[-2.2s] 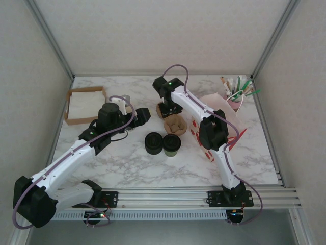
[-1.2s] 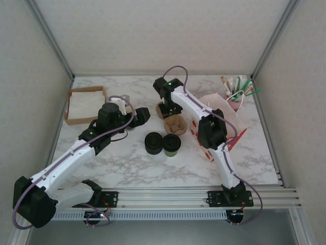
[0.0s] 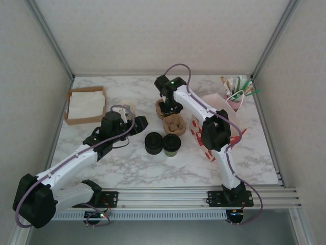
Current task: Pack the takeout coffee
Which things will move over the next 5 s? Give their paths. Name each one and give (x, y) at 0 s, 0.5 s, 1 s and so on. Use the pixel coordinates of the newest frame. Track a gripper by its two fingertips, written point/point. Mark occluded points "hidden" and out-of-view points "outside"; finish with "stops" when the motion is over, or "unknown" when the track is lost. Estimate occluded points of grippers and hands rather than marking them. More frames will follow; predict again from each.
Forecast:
brown pulp cup carrier: (171, 116) (168, 111) (165, 107) (165, 100) (171, 92) (187, 88) (211, 86) (231, 90) (229, 99) (227, 106) (225, 109)
robot's left gripper: (138, 123)/(146, 120) (138, 123)/(146, 119) (136, 112)/(146, 109) (130, 103)/(140, 100) (130, 101)/(140, 97) (156, 101)/(168, 98) (173, 107)/(185, 106) (183, 110)/(196, 110) (196, 119)/(206, 117) (201, 111)/(209, 110) (204, 115)/(205, 114)
robot's right gripper: (168, 115)/(173, 114) (167, 113)/(172, 112) (161, 104)/(166, 103) (162, 99)/(167, 98) (169, 92)/(175, 91) (185, 90)/(192, 88) (208, 88)/(216, 86) (231, 91)/(240, 90) (227, 99)/(235, 98) (224, 105)/(232, 104) (222, 107)/(230, 106)

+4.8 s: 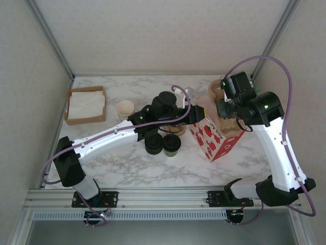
brown pulp cup carrier: (226, 108) (224, 109) (220, 108) (216, 108) (215, 109) (214, 110) (213, 112) (213, 113) (212, 115) (211, 119) (211, 121)
red and white paper bag: (217, 127) (216, 127) (209, 126) (209, 126) (209, 126) (209, 126) (209, 126) (209, 126) stops
robot's left gripper: (204, 113)/(207, 113) (201, 114)/(201, 114) (194, 111)/(194, 111) (192, 113)/(192, 113) (190, 114)/(190, 114) stops
robot's right gripper: (223, 107)/(231, 106) (220, 107)/(228, 106) (216, 106)/(224, 105) (212, 106)/(219, 105) (210, 107)/(216, 106) (212, 107)/(218, 106) (209, 111)/(215, 110) (209, 113)/(215, 112) (208, 115)/(214, 114) (209, 120)/(215, 119) (209, 122)/(214, 121)

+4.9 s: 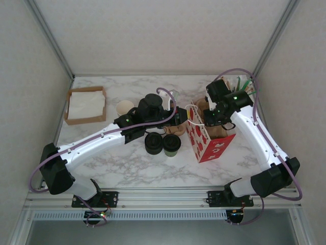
brown pulp cup carrier: (211, 120) (211, 122) (210, 124) (209, 126) (209, 128) (207, 128) stops
robot's left gripper: (189, 114)/(189, 114) (188, 115)/(188, 115) (187, 115)/(187, 115) (187, 116)/(187, 116) (186, 115)/(187, 115) (186, 114)/(186, 114) (183, 112)/(184, 112) (182, 110)/(182, 110) (182, 110)/(182, 110) (181, 109)/(183, 108) (179, 106)/(189, 105)
robot's right gripper: (209, 122)/(214, 121) (208, 124)/(214, 124) (207, 127)/(212, 127) (205, 131)/(211, 130) (205, 134)/(210, 134) (203, 136)/(208, 135) (201, 136)/(206, 135) (199, 134)/(206, 133) (200, 127)/(210, 126) (203, 116)/(217, 116) (205, 114)/(224, 113)

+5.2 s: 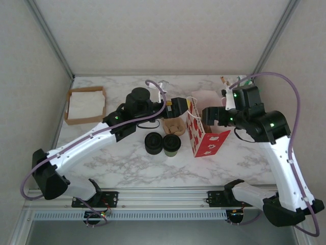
robot's left gripper: (176, 104)/(189, 103) (158, 105)/(170, 105) (142, 118)/(154, 116) (137, 128)/(148, 123) stops
robot's right gripper: (206, 114)/(227, 114) (196, 122)/(214, 118) (171, 140)/(188, 128) (165, 143)/(182, 132) (163, 143)/(180, 134) (164, 139)/(182, 134) (163, 138)/(181, 133) (163, 139)/(180, 135) (164, 142)/(180, 138) stops

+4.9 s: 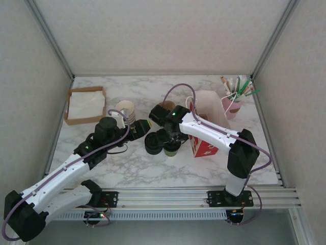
green coffee cup with black lid: (172, 145) (172, 145) (172, 145) (172, 145) (171, 145) (171, 145) (171, 145) (169, 144) (164, 141) (161, 136) (169, 123)
robot's left gripper: (138, 129)/(149, 123) (139, 128)/(150, 123) (139, 128)/(150, 123) (139, 128)/(150, 123) (139, 127)/(150, 122) (139, 127)/(150, 122) (139, 127)/(150, 122) (139, 126)/(150, 121) (137, 121)/(148, 116) (135, 121)/(146, 116) (136, 119)/(147, 114)
robot's right gripper: (164, 142)/(180, 138) (165, 142)/(180, 139) (165, 142)/(180, 139) (164, 143)/(179, 139) (164, 143)/(179, 139) (164, 143)/(178, 139) (165, 143)/(178, 139) (162, 142)/(176, 138) (159, 140)/(173, 135) (161, 135)/(175, 130) (172, 123)/(186, 118)

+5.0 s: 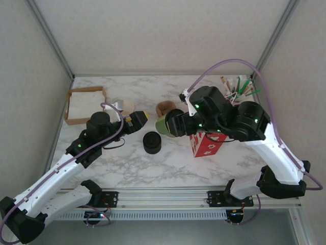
green coffee cup with black lid: (169, 123) (185, 107) (208, 100) (219, 105) (218, 109) (217, 112) (217, 117) (217, 121) (218, 124) stops
robot's left gripper: (136, 119)/(147, 114) (137, 119)/(148, 114) (139, 119)/(151, 114) (141, 118)/(152, 113) (141, 118)/(152, 113) (142, 119)/(153, 114) (142, 119)/(154, 114) (146, 117)/(157, 112) (157, 115)/(169, 113) (160, 114)/(172, 112) (160, 113)/(172, 111)
robot's right gripper: (171, 124)/(186, 118) (186, 110)/(202, 105) (207, 103)/(226, 100) (212, 104)/(231, 103) (209, 105)/(227, 105) (210, 111)/(227, 111) (211, 117)/(227, 116) (212, 121)/(228, 120) (213, 125)/(228, 124) stops

